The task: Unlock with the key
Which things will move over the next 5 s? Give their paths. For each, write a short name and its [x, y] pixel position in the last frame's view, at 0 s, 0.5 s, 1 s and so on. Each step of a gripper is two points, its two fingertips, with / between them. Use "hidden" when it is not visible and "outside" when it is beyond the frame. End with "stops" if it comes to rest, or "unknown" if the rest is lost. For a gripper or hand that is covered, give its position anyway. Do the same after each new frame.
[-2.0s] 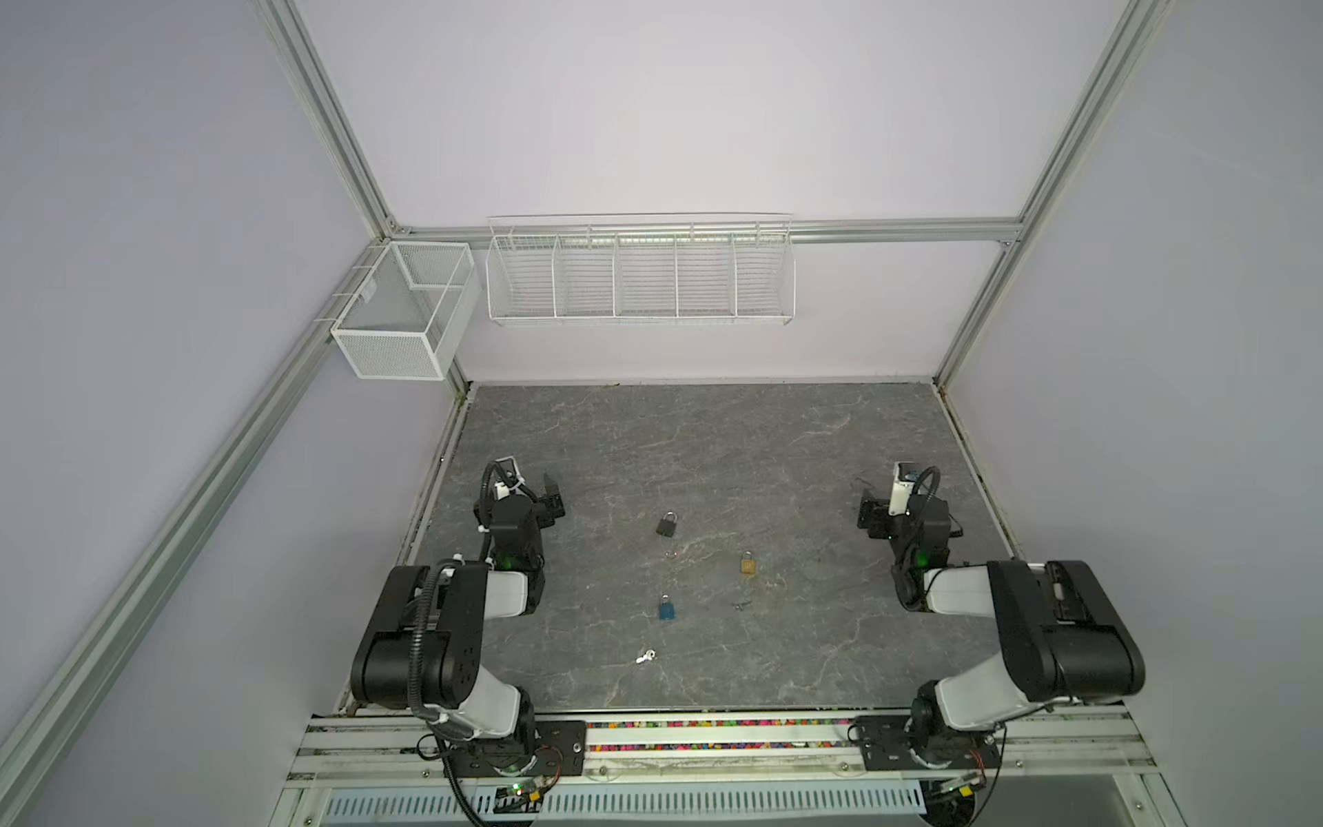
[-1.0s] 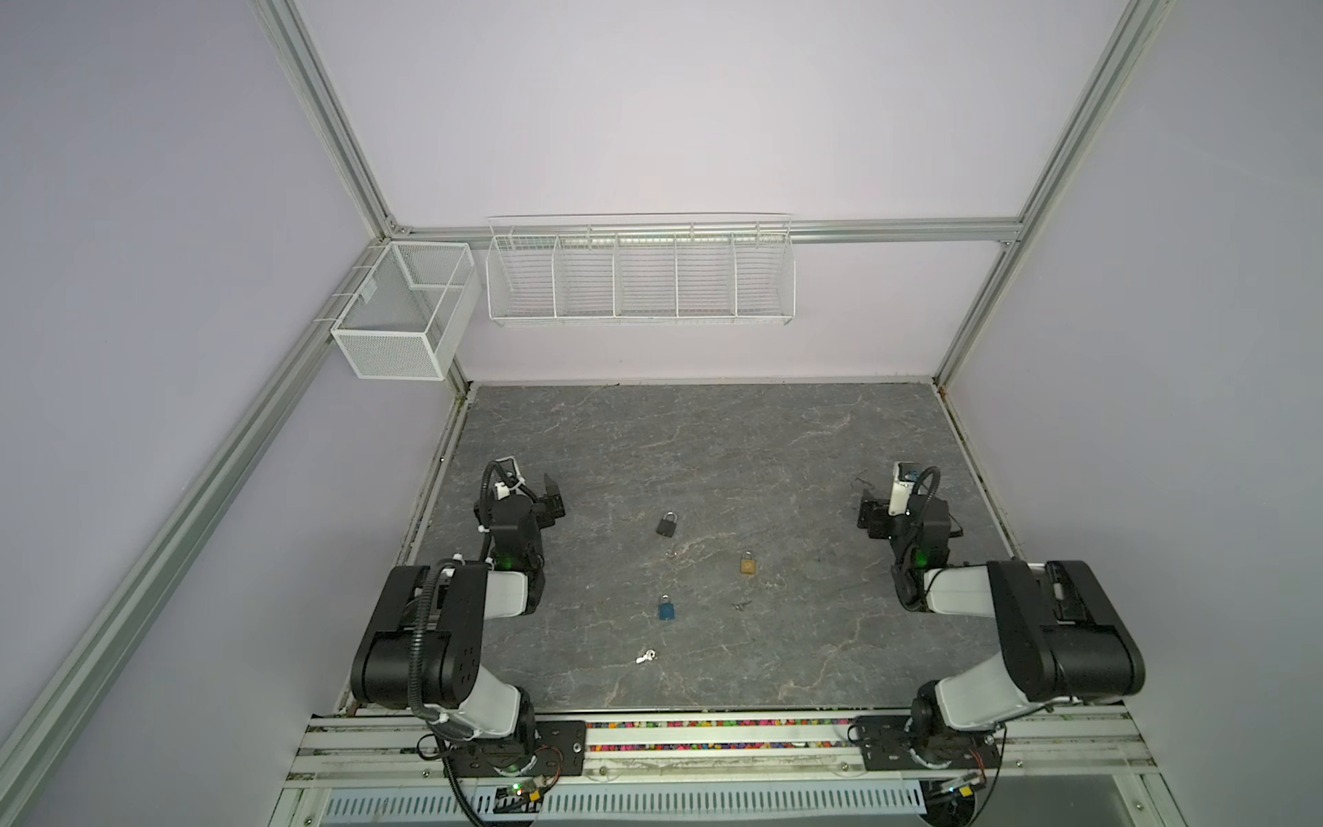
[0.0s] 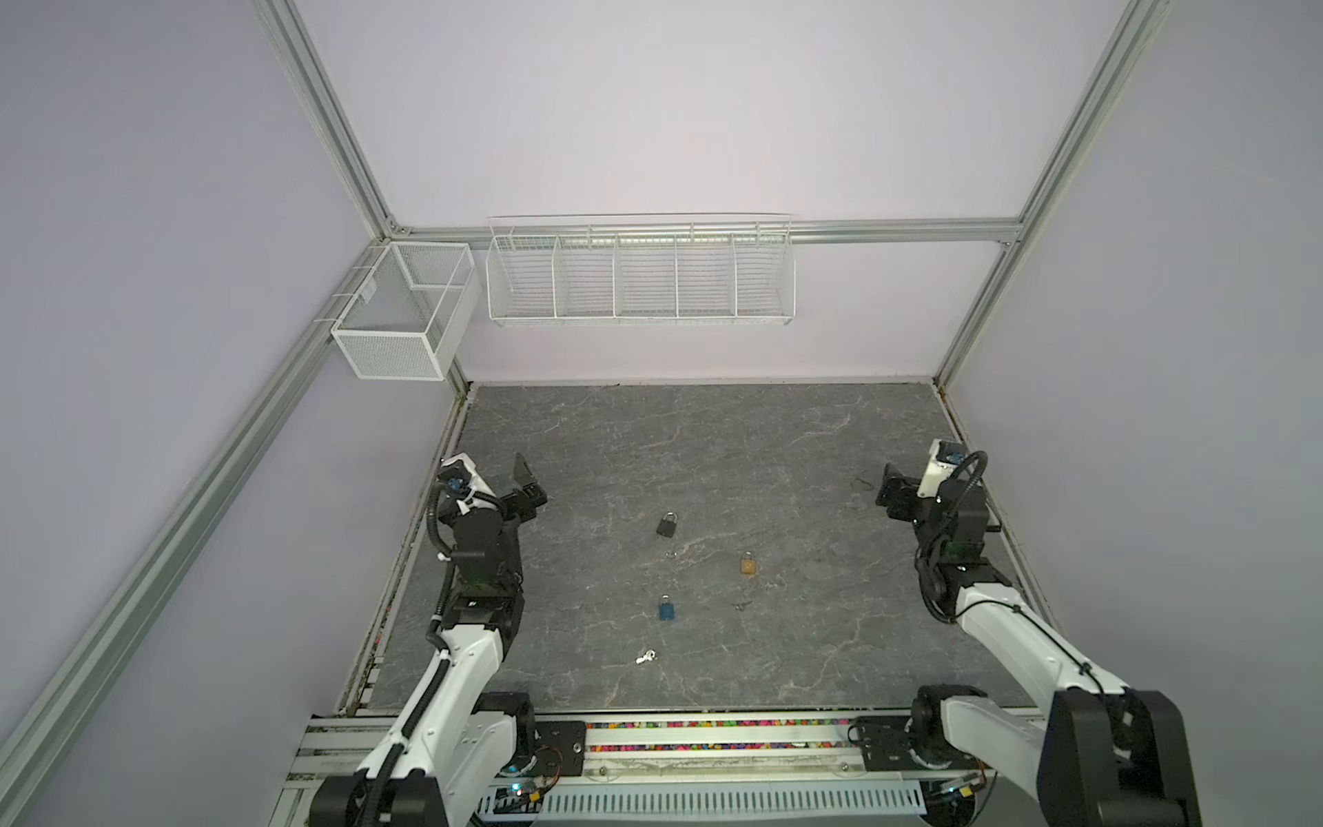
robot's left gripper: [463, 482]/[519, 458] [480, 511]/[521, 477] [556, 527]/[593, 500] [613, 551]/[654, 531] [612, 556]/[652, 534] [610, 566]/[653, 544] [611, 569]/[654, 546] [612, 569]/[654, 546] [614, 567]/[653, 542] [622, 541]/[655, 516] [657, 540]/[682, 517]
robot's right gripper: [888, 466]/[935, 476] [873, 494]/[913, 516] [802, 538]/[845, 540] [738, 595]/[776, 572] [725, 613]/[748, 592] [732, 612]/[744, 599] [735, 610]/[742, 602] [736, 607]/[738, 605] [725, 589]/[727, 587] [709, 570]/[710, 568] [697, 553]/[697, 550]

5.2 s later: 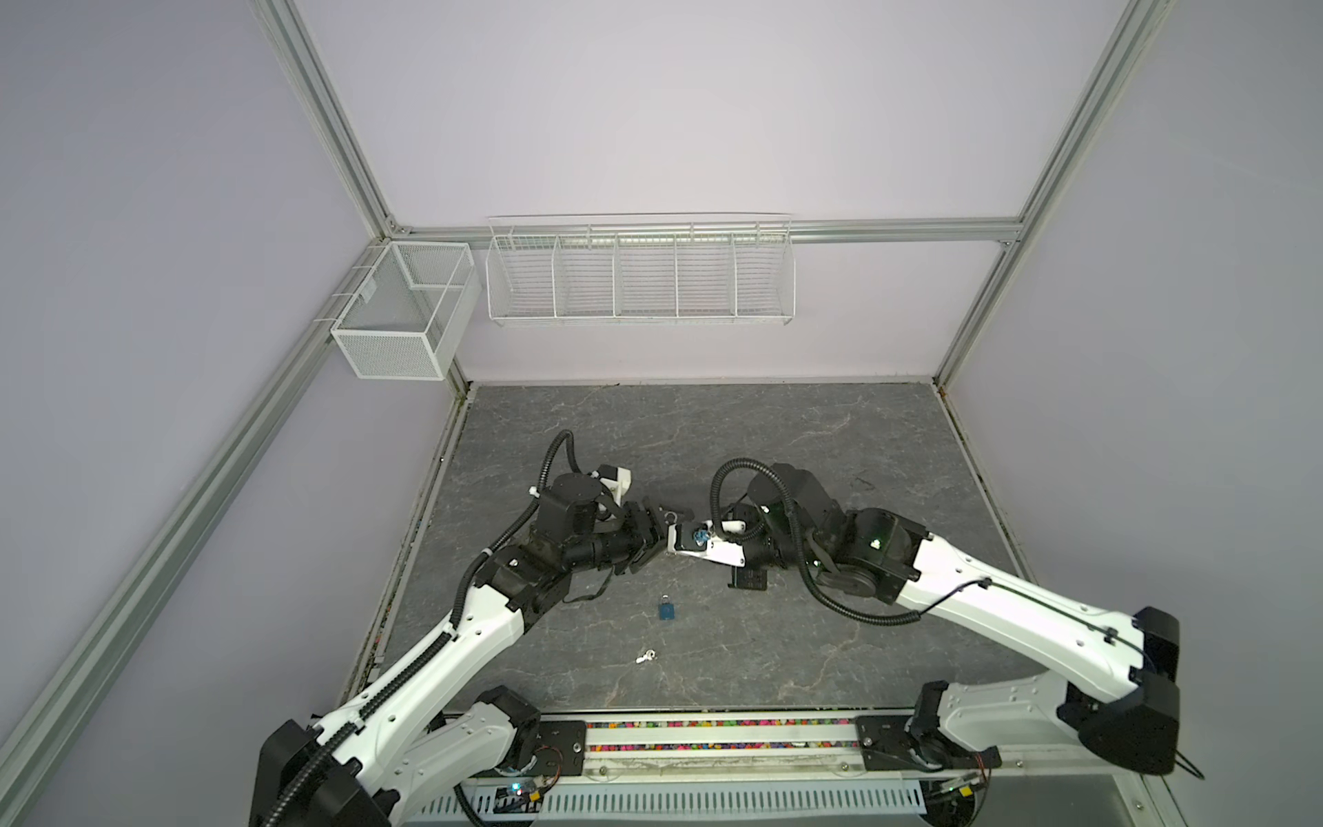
robot's left gripper: [670, 538]/[691, 515] [690, 527]/[701, 511] [693, 528]/[701, 517] [686, 530]/[694, 517] [655, 520]/[660, 495] [651, 495]/[650, 468] [637, 483]/[660, 488] [668, 494]/[685, 509] [695, 491]/[709, 505] [699, 488]/[711, 497] [706, 486]/[712, 491]
robot's right gripper: [692, 550]/[692, 547] [682, 551]/[682, 548] [678, 546]/[678, 544] [679, 550]/[678, 547] [677, 505]/[678, 503] [677, 473]/[679, 472] [703, 461]/[705, 461] [713, 468]/[716, 468] stops

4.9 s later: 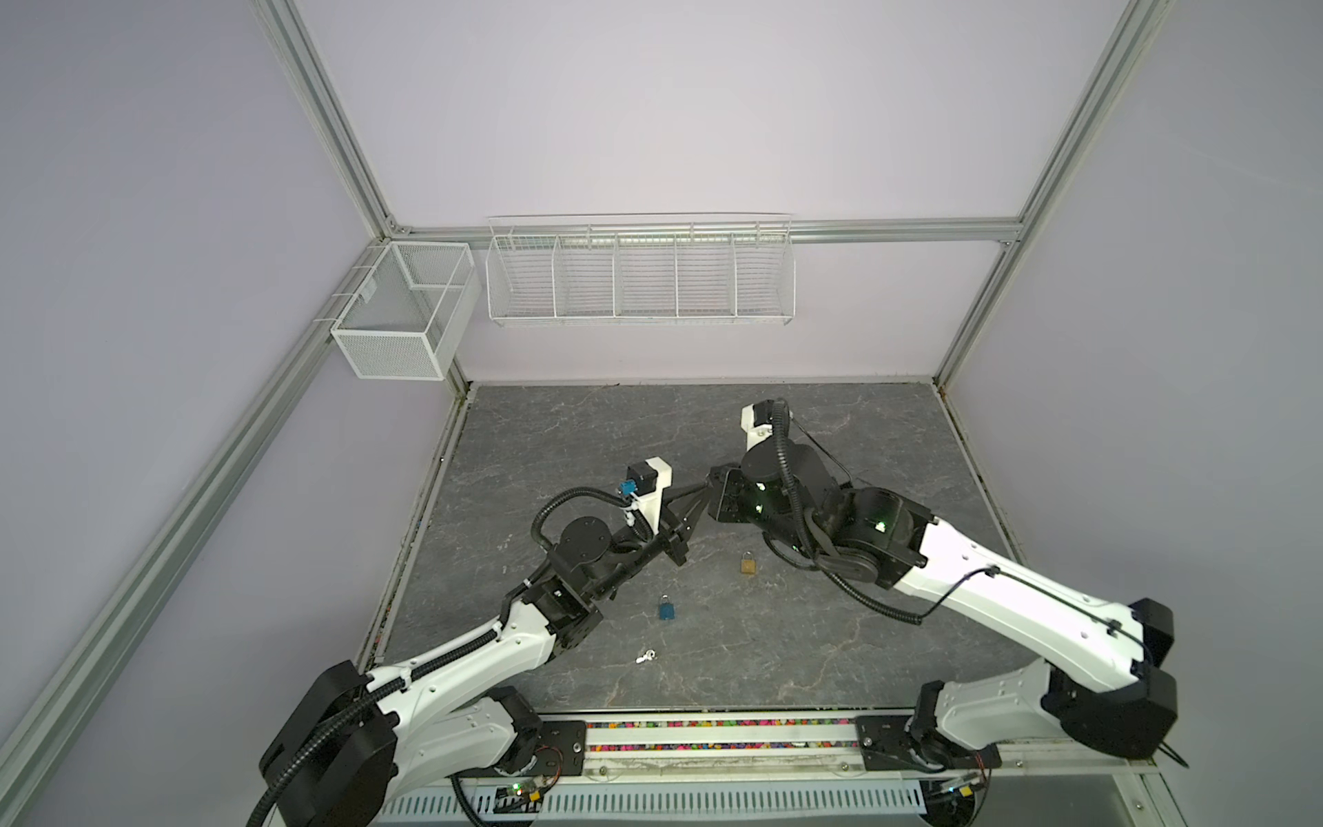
small silver key: hidden [709, 486] [705, 500] [719, 519] [726, 525] [728, 525] [728, 519] [732, 489] [728, 466] [721, 457] [719, 454]
robot's left gripper: [705, 486]/[712, 491] [705, 491]/[707, 494] [701, 511]/[704, 514] [717, 525]/[719, 528] [722, 527]/[724, 531] [726, 529]/[728, 533] [722, 519]/[731, 535] [672, 473]/[697, 485] [699, 464]/[714, 464] [711, 454]/[717, 455] [712, 450]/[716, 450]
robot's right gripper: [711, 472]/[714, 472] [708, 469]/[724, 470] [718, 480]/[739, 464] [720, 515]/[725, 499] [723, 523]/[725, 513] [729, 523]/[729, 517] [731, 519]/[732, 517] [735, 482]/[736, 482] [730, 460]/[731, 460] stops

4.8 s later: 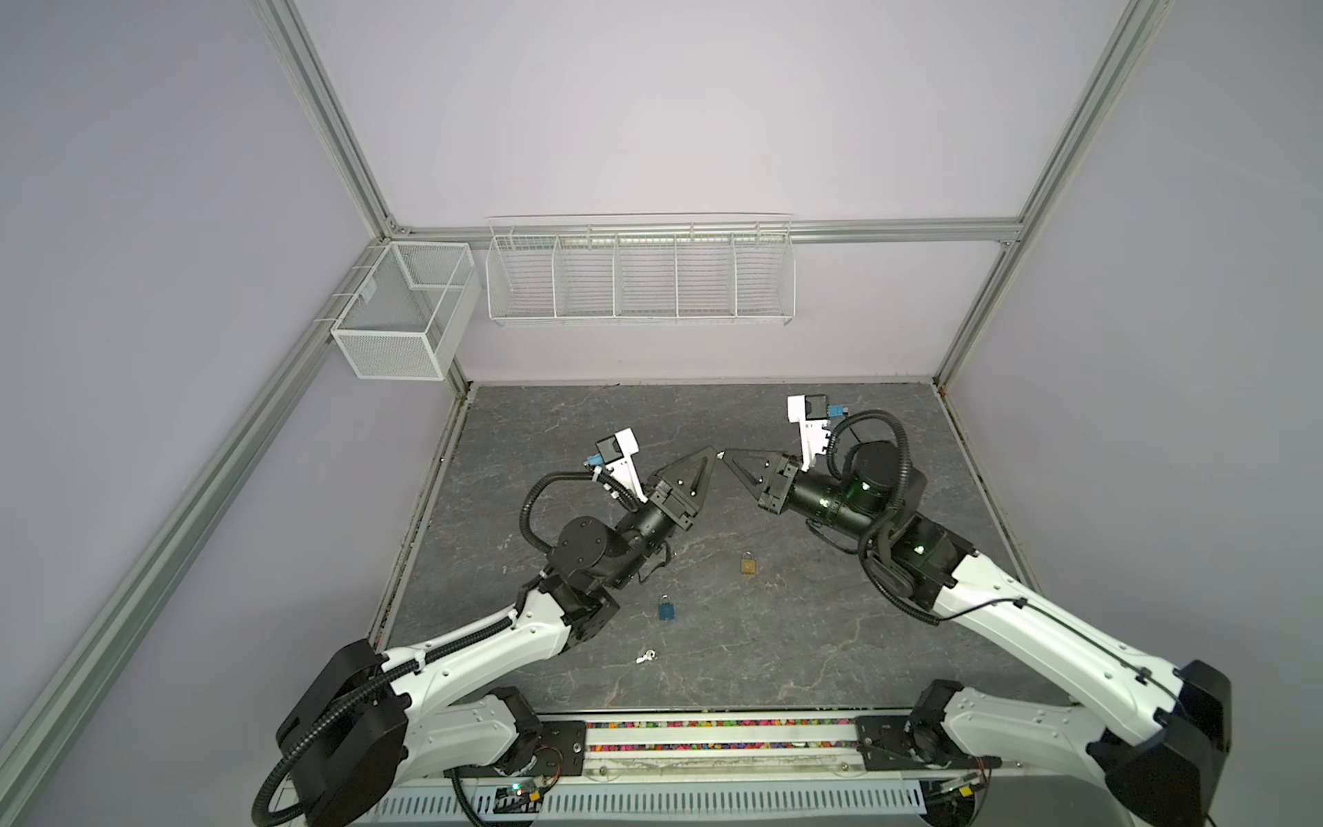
small silver key: [719, 455] [718, 453] [707, 440] [733, 459] [742, 470] stops
robot's left gripper: [710, 451]/[714, 451] [716, 449]/[718, 449] [705, 438]/[707, 438] [728, 449]/[730, 451] [745, 460]/[746, 462] [748, 464]/[750, 466] stops
robot's right gripper: [723, 455]/[724, 455] [720, 456]/[721, 456] [724, 461]/[748, 456] [744, 477]/[754, 467] [743, 487]/[745, 477] stops

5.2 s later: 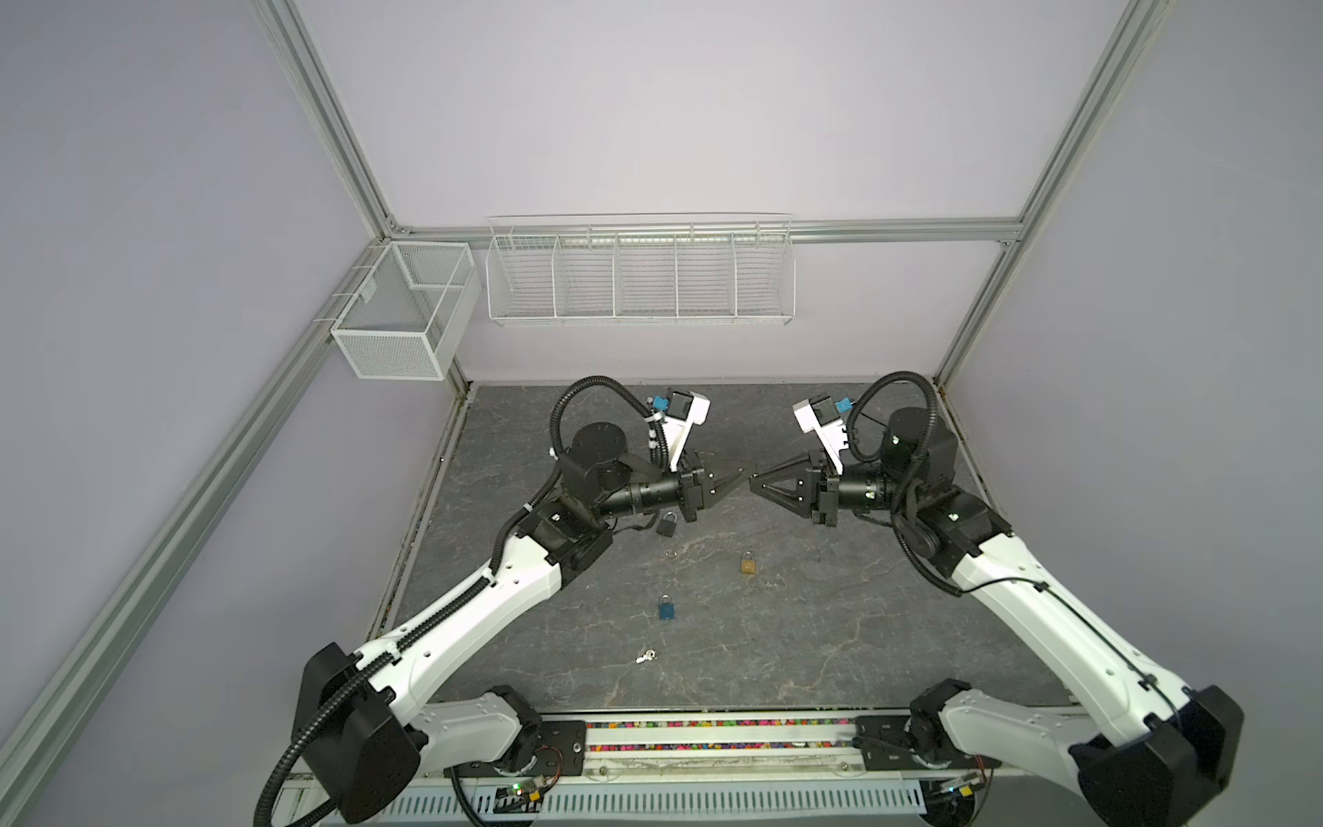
small silver key: [748, 478] [748, 478] [753, 482] [779, 496] hidden hidden hidden hidden hidden hidden hidden
robot's left gripper: [753, 467]/[754, 469] [754, 467]/[755, 469] [743, 450]/[758, 465] [711, 464]/[737, 465] [727, 543]/[758, 542] [734, 565]/[764, 567] [735, 565]/[760, 567] [737, 566]/[757, 569] [743, 567]/[758, 568] [739, 551]/[753, 551] [721, 518]/[733, 512]
robot's right gripper: [749, 486]/[750, 482] [750, 483]/[750, 481] [753, 483]/[753, 482] [781, 505]/[782, 504] [805, 572]/[807, 572] [805, 587]/[807, 587] [804, 586]/[806, 587] [804, 586]/[806, 587] [803, 586]/[805, 586] [799, 573]/[801, 573] [774, 569]/[776, 568]

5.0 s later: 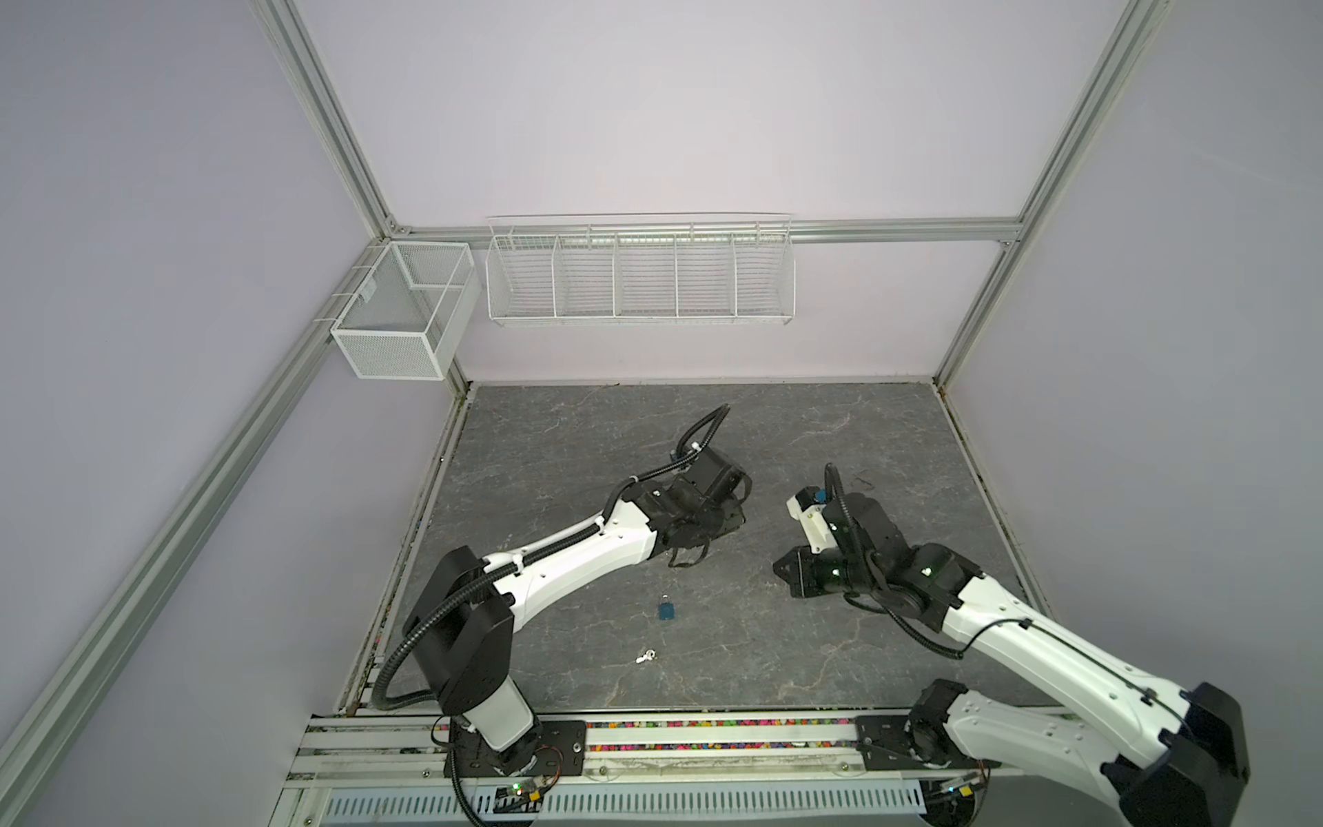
robot's left gripper: [721, 518]/[733, 512] [714, 507]/[723, 499] [716, 500]/[724, 491] [720, 501]/[728, 491] [722, 500]/[730, 491] [724, 497]/[732, 488] stops
robot's right gripper: [775, 569]/[776, 568] [749, 548]/[751, 547] [740, 527]/[742, 527] [737, 518]/[739, 518] [735, 512]/[737, 512] [738, 513]/[739, 513] [742, 516]/[744, 516] [741, 508]/[743, 508] stops

